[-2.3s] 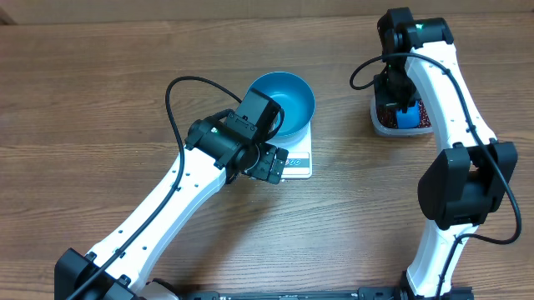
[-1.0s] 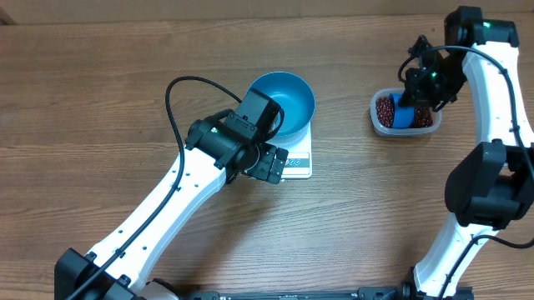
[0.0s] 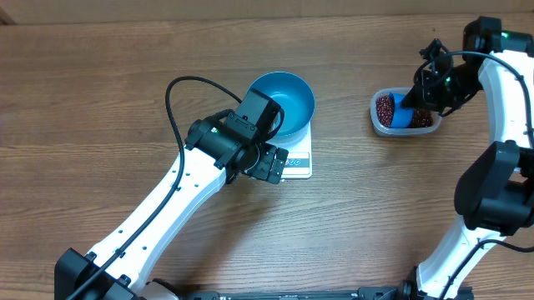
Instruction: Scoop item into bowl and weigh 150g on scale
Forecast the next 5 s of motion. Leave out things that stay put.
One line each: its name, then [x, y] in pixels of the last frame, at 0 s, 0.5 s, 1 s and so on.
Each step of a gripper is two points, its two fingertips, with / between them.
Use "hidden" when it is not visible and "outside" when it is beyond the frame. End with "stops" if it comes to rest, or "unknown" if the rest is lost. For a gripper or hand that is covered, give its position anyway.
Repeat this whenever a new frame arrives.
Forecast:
blue measuring scoop: [404, 109] [405, 109] [406, 110] [410, 111] [412, 112] [414, 112] [419, 109] [420, 103] [416, 97] [353, 88] [301, 80]
robot's right gripper: [404, 105]/[404, 105] [416, 106]/[416, 106] [411, 109]/[411, 109] [417, 114]/[417, 114] [427, 117]/[427, 117] [427, 118]/[427, 118] [443, 116]/[443, 117] [444, 112]/[444, 112] [440, 106]/[440, 106] [381, 92]/[381, 92] [329, 87]/[329, 87]

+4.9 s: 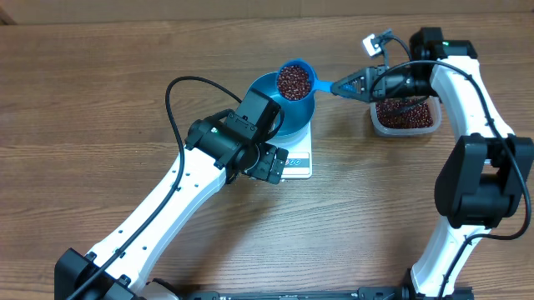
blue measuring scoop: [303, 82] [293, 74] [295, 79] [290, 87] [295, 83] [296, 83] [291, 83] [295, 75] [298, 77] [300, 79] [297, 75]
robot's right gripper: [334, 89]/[334, 89] [320, 80]/[320, 80] [327, 80]/[327, 80] [313, 90]/[313, 90] [319, 84]/[319, 84] [319, 85]/[319, 85] [312, 86]/[312, 86] [319, 78]/[319, 78] [314, 83]/[314, 83] [317, 86]/[317, 86] [310, 87]/[310, 87]

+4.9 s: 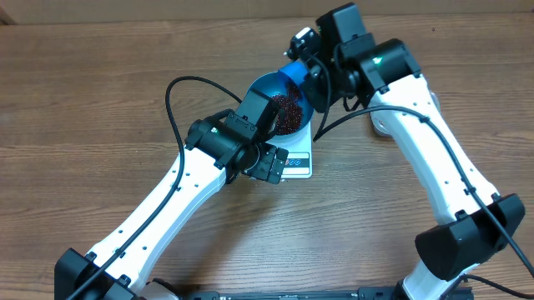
blue measuring scoop: [297, 76] [295, 72] [291, 73] [291, 73] [291, 76] [289, 76] [313, 72] [414, 69] [432, 105] [411, 110] [402, 110]
robot's right gripper: [311, 88]/[311, 88] [309, 81]/[309, 81] [307, 84]/[307, 84] [307, 87]/[307, 87] [307, 87]/[307, 87] [305, 87]/[305, 87] [334, 75]/[334, 75] [428, 79]/[429, 79] [434, 103]/[434, 103] [416, 107]/[416, 107] [409, 113]/[409, 113]

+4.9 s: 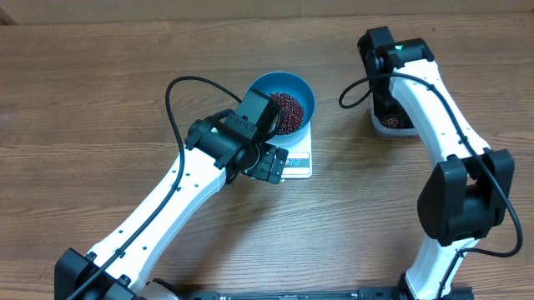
blue measuring scoop: [404, 108] [394, 114] [395, 117] [397, 117] [395, 115] [396, 112] [398, 110] [400, 111] [402, 112] [409, 110] [416, 108]
robot's right gripper: [411, 111]/[411, 111] [388, 115]/[388, 115] [397, 117]/[397, 117] [378, 122]/[378, 122] [379, 122]/[380, 122] [388, 115]/[388, 115] [399, 112]/[399, 112] [407, 112]/[407, 112] [414, 116]/[414, 116] [425, 115]/[425, 115] [437, 116]/[437, 116]

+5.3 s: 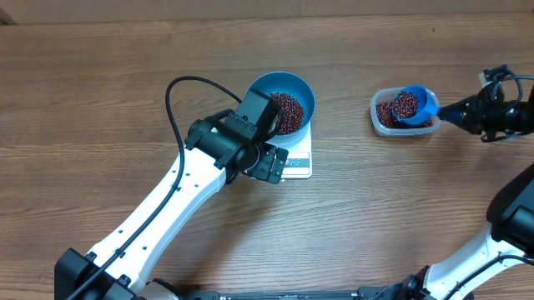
blue measuring scoop: [420, 107] [417, 101] [384, 86] [341, 75] [326, 77] [311, 80] [297, 83] [290, 89] [293, 87] [295, 85] [298, 88]
robot's right gripper: [440, 114]/[440, 114] [438, 110]/[438, 110] [417, 101]/[417, 101] [360, 79]/[360, 79] [334, 97]/[334, 97] [321, 91]/[321, 91] [320, 87]/[320, 87] [312, 92]/[312, 92] [312, 89]/[312, 89] [316, 89]/[316, 89] [319, 91]/[319, 91]

